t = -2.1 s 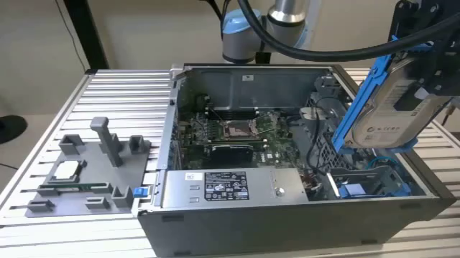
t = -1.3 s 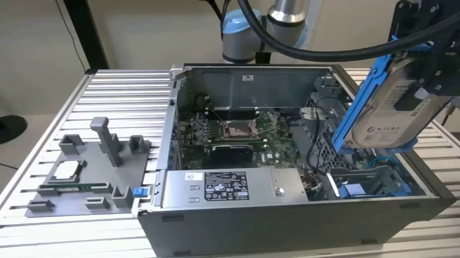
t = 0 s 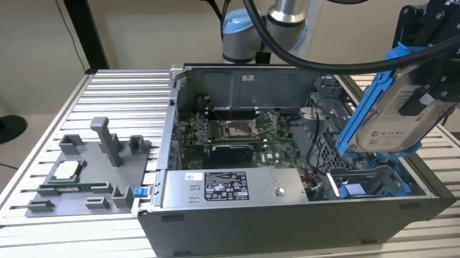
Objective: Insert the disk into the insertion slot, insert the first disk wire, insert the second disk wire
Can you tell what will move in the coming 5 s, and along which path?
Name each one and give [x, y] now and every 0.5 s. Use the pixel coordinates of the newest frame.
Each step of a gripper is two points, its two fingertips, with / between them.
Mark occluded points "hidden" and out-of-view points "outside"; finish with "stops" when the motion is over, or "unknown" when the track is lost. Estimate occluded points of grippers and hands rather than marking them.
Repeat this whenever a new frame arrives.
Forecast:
hard disk in blue caddy: [400, 105] [401, 106] [402, 106] [402, 107] [402, 108] [401, 109] [400, 111] [400, 112] [398, 114] [397, 116] [396, 117]
gripper: [401, 107]/[401, 107] [402, 108]/[402, 108] [402, 108]/[402, 108] [402, 109]/[402, 109] [401, 110]/[401, 110] [400, 112]/[400, 112] [399, 113]/[399, 113] [399, 113]/[399, 113] [398, 114]/[398, 114] [397, 115]/[397, 115] [396, 118]/[396, 118]

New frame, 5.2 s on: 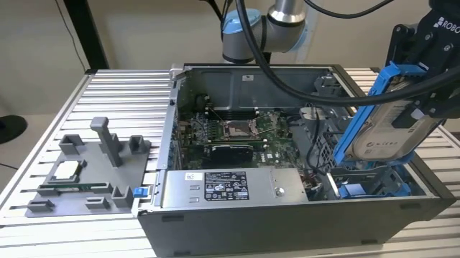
hard disk in blue caddy: [395, 118] [394, 123] [393, 128] [392, 133] [391, 137] [390, 141] [389, 145] [388, 147] [386, 150] [384, 154] [382, 158]
gripper: [395, 120]/[395, 120] [393, 125]/[393, 125] [392, 129]/[392, 129] [392, 134]/[392, 134] [390, 138]/[390, 138] [389, 141]/[389, 141] [388, 145]/[388, 145] [386, 146]/[386, 146] [384, 149]/[384, 149] [381, 153]/[381, 153] [379, 157]/[379, 157]

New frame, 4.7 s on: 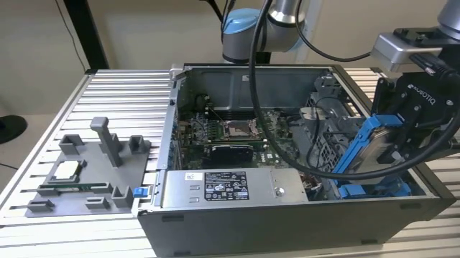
hard disk in blue caddy: [383, 156] [381, 158] [379, 162] [369, 178] [364, 184] stops
gripper: [380, 155]/[380, 155] [379, 157]/[379, 157] [378, 157]/[378, 157] [368, 131]/[401, 175] [369, 130]/[402, 174] [371, 125]/[406, 168] [371, 124]/[406, 167] [371, 124]/[406, 168] [370, 124]/[405, 167] [367, 124]/[401, 167] [362, 124]/[395, 167]

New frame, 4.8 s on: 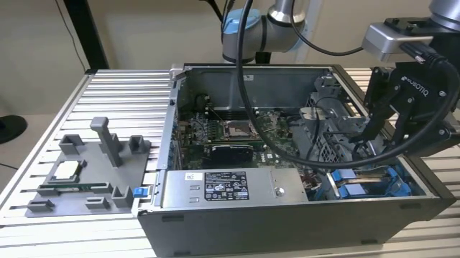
gripper: [364, 124]/[397, 167] [359, 124]/[392, 168] [356, 124]/[388, 168] [355, 124]/[387, 168] [354, 124]/[386, 168] [354, 124]/[387, 168] [354, 124]/[387, 168] [354, 124]/[387, 168] [354, 124]/[387, 168] [352, 123]/[384, 167] [349, 117]/[379, 160]

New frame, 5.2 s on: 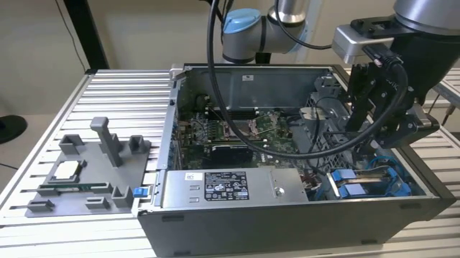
gripper: [349, 115]/[378, 157] [350, 113]/[379, 155] [348, 115]/[376, 156] [347, 118]/[374, 159] [346, 117]/[371, 158] [345, 114]/[369, 155] [346, 111]/[370, 152] [347, 111]/[372, 153] [357, 137]/[357, 137] stops

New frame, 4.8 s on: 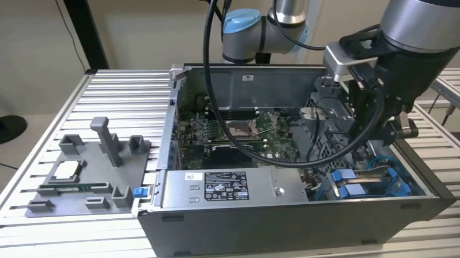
black disk wire: [344, 133] [344, 134] [345, 135] [348, 134] [351, 132] [355, 130] [354, 132] stops
gripper: [357, 137]/[357, 137] [357, 137]/[357, 137] [359, 140]/[359, 140] [367, 142]/[367, 142] [378, 142]/[378, 142] [380, 143]/[380, 143] [375, 143]/[375, 143] [370, 144]/[370, 144] [377, 148]/[377, 148] [380, 152]/[380, 152] [378, 156]/[378, 156]

